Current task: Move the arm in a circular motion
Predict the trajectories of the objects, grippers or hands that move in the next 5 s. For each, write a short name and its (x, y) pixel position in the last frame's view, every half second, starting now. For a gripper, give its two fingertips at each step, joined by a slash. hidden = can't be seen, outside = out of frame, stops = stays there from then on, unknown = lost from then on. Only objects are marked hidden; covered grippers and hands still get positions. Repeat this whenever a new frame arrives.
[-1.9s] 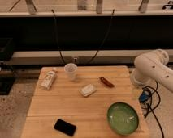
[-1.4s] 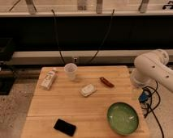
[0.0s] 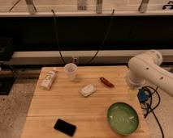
robot's right gripper: (129, 100)/(124, 81) (124, 101)/(117, 81) (119, 102)/(111, 82) (114, 101)/(105, 82) (110, 100)/(100, 82) (107, 98)/(96, 81) (108, 96)/(97, 80) (110, 94)/(97, 79) (110, 92)/(97, 78) (111, 91)/(97, 78) (112, 90)/(98, 78)

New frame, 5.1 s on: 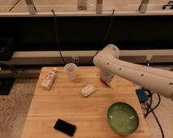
robot's right gripper: (113, 90)/(98, 78) (113, 90)/(98, 78) (115, 90)/(99, 78) (115, 90)/(99, 79) (115, 89)/(99, 80) (116, 90)/(99, 80) (116, 90)/(99, 81) (117, 90)/(99, 82) (117, 90)/(99, 83) (116, 91)/(98, 84) (115, 91)/(97, 85)

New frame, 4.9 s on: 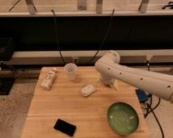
robot's right gripper: (115, 91)/(97, 85) (115, 91)/(96, 87) (114, 92)/(95, 88) (113, 92)/(94, 89) (111, 92)/(92, 90) (110, 91)/(91, 90) (108, 91)/(90, 91) (107, 91)/(89, 91) (107, 90)/(89, 91) (107, 89)/(89, 90) (108, 89)/(90, 90)

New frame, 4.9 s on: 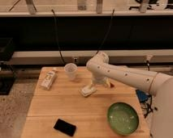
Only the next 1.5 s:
robot's right gripper: (108, 89)/(90, 90) (108, 88)/(91, 90) (110, 87)/(92, 89) (111, 86)/(94, 88)

